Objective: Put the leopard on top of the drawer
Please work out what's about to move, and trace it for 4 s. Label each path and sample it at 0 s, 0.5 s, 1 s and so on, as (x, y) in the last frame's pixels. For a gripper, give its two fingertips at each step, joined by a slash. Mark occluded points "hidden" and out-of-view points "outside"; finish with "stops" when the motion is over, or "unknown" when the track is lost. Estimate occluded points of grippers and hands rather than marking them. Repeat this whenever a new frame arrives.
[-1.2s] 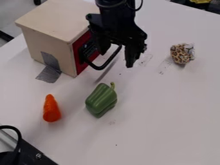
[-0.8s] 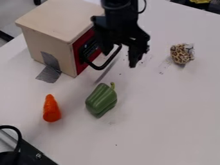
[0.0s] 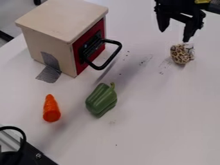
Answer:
leopard plush toy: (182, 54) (183, 54) (185, 54) (188, 43) (171, 22) (119, 0) (78, 2) (73, 6) (68, 11)
black robot gripper: (162, 31)/(185, 42) (168, 45)/(188, 55) (166, 58)/(180, 66) (168, 55)/(177, 60) (153, 36)/(159, 38) (104, 13)/(110, 14) (62, 12)/(70, 14) (51, 16)/(63, 18) (40, 19)/(56, 22)

